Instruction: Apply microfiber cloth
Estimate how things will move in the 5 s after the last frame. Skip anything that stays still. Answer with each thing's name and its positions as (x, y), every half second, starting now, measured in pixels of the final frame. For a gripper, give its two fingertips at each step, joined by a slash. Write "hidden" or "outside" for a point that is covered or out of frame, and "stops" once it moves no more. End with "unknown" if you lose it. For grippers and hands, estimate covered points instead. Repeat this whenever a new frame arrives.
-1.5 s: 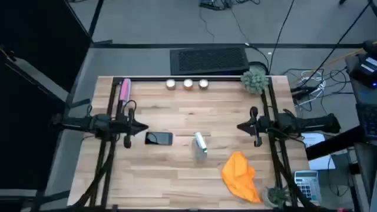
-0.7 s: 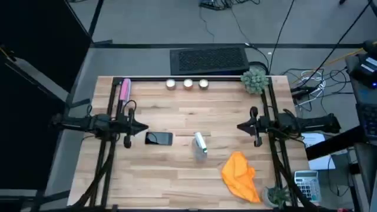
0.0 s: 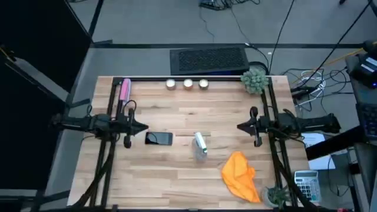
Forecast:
clear spray bottle: (200, 148) (200, 148) (200, 148) (200, 148) (200, 148) (200, 148) (200, 148) (200, 148) (200, 148) (202, 151) (205, 154)
left gripper: (148, 127)/(148, 126) (148, 126)/(148, 125) (148, 126)/(148, 125) (147, 125)/(148, 124) (146, 133)/(147, 131) (152, 138)/(152, 135) (154, 142)/(151, 135) stops
right gripper: (237, 127)/(237, 125) (237, 127)/(237, 125) (237, 127)/(237, 125) (237, 127)/(237, 125) (237, 126)/(237, 124) (237, 121)/(237, 119) (233, 113)/(233, 112) (212, 108)/(212, 107) (195, 113)/(195, 112) (184, 125)/(184, 123) (179, 134)/(179, 133)

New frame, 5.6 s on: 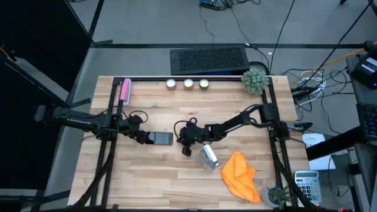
black smartphone: (159, 138) (159, 136) (159, 134) (160, 132) (164, 130) (170, 126) (183, 131) (194, 140) (192, 151) (191, 153) (188, 158)
clear spray bottle: (209, 158) (209, 158) (209, 158) (209, 158) (209, 158) (209, 158) (209, 158) (208, 159) (206, 163) (205, 164) (206, 166)
left gripper: (154, 143)/(150, 134) (156, 140)/(153, 133) (159, 137)/(157, 133) (159, 134)/(159, 131) (162, 130)/(162, 127) (166, 126)/(166, 123) (179, 132)/(179, 129) (190, 140)/(191, 137) (188, 150)/(189, 147) (186, 152)/(187, 149) (183, 157)/(185, 154)
right gripper: (177, 141)/(177, 140) (175, 141)/(175, 139) (172, 141)/(172, 139) (171, 140)/(171, 138) (199, 117)/(199, 115) (230, 147)/(230, 141) (222, 169)/(223, 162) (209, 181)/(211, 173) (214, 175)/(217, 167) (210, 177)/(213, 168) (213, 173)/(215, 162)

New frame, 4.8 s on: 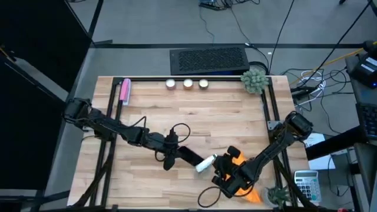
black smartphone: (190, 156) (185, 161) (183, 166) (182, 161) (183, 154) (183, 152) (184, 148) (186, 145) (186, 145) (188, 142) (192, 131)
left gripper: (185, 155)/(186, 153) (180, 160)/(182, 157) (179, 164)/(180, 161) (177, 160)/(178, 157) (177, 152)/(178, 149) (178, 151)/(179, 148) (179, 147)/(181, 144) (180, 144)/(182, 141) (180, 144)/(182, 141) (183, 141)/(184, 138) (187, 131)/(188, 128)
right gripper: (211, 176)/(213, 164) (216, 169)/(218, 159) (216, 163)/(218, 154) (224, 169)/(227, 160) (227, 175)/(231, 163) (226, 180)/(231, 163) (227, 185)/(232, 165) (213, 183)/(217, 163) (206, 175)/(210, 155) (204, 174)/(207, 153) (202, 174)/(203, 152)

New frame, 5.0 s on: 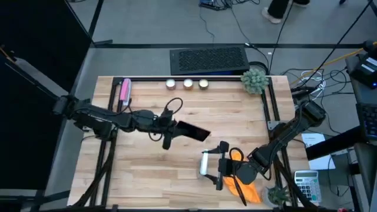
black smartphone: (192, 131) (198, 134) (204, 137) (207, 138) (207, 137) (207, 136) (207, 136) (207, 135) (206, 134) (199, 131) (190, 129)
clear spray bottle: (204, 165) (204, 165) (204, 165) (204, 165) (204, 165) (204, 164) (203, 164) (203, 161) (204, 161) (210, 166) (215, 169)
left gripper: (187, 131)/(188, 128) (193, 134)/(194, 131) (199, 137)/(200, 134) (201, 138)/(202, 135) (201, 138)/(202, 134) (201, 137)/(202, 133) (201, 137)/(202, 133) (201, 136)/(202, 132) (200, 135)/(201, 131) (192, 131)/(193, 128) (184, 129)/(185, 126)
right gripper: (202, 174)/(203, 152) (204, 173)/(204, 154) (205, 172)/(205, 155) (205, 171)/(206, 157) (205, 171)/(205, 155) (203, 170)/(205, 151) (202, 170)/(203, 151) (203, 166)/(204, 152) (203, 167)/(205, 149) (208, 169)/(210, 148) (206, 165)/(209, 146)

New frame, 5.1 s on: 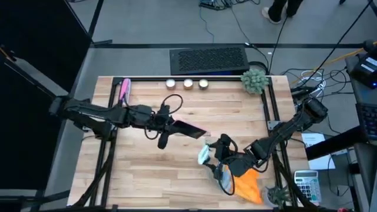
black smartphone: (188, 129) (185, 129) (187, 138) (193, 146) (196, 140) (199, 135) (201, 131) (201, 133) stops
clear spray bottle: (216, 170) (213, 180) stops
orange microfiber cloth: (244, 178) (252, 178) (251, 177) (249, 176) (230, 163) (210, 151) (202, 147) (202, 147) (204, 145) (197, 141) (205, 147)
left gripper: (183, 129)/(184, 125) (181, 130)/(181, 126) (184, 138)/(185, 134) (190, 147)/(191, 143) (192, 141)/(193, 138) (194, 136)/(195, 132) (195, 132)/(196, 129) (195, 134)/(196, 131) stops
right gripper: (204, 164)/(207, 145) (205, 163)/(207, 146) (224, 170)/(227, 159) (237, 174)/(239, 170) (224, 162)/(226, 158) (211, 151)/(213, 146) (207, 147)/(209, 143) (209, 147)/(211, 142) (209, 144)/(211, 140) (200, 139)/(202, 134) (210, 145)/(211, 140)

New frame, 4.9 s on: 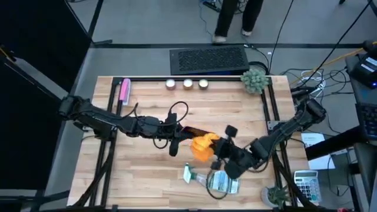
orange microfiber cloth: (204, 147) (206, 147) (207, 147) (209, 148) (209, 150) (210, 152) (208, 151) (204, 147) (201, 163) (210, 161) (219, 158)
right gripper: (209, 145)/(211, 140) (211, 145)/(213, 140) (213, 145)/(215, 141) (215, 146)/(217, 142) (216, 150)/(218, 146) (217, 154)/(218, 150) (215, 152)/(216, 148) (211, 146)/(213, 142) (211, 165)/(212, 160) (216, 162)/(217, 156) (221, 160)/(222, 152)

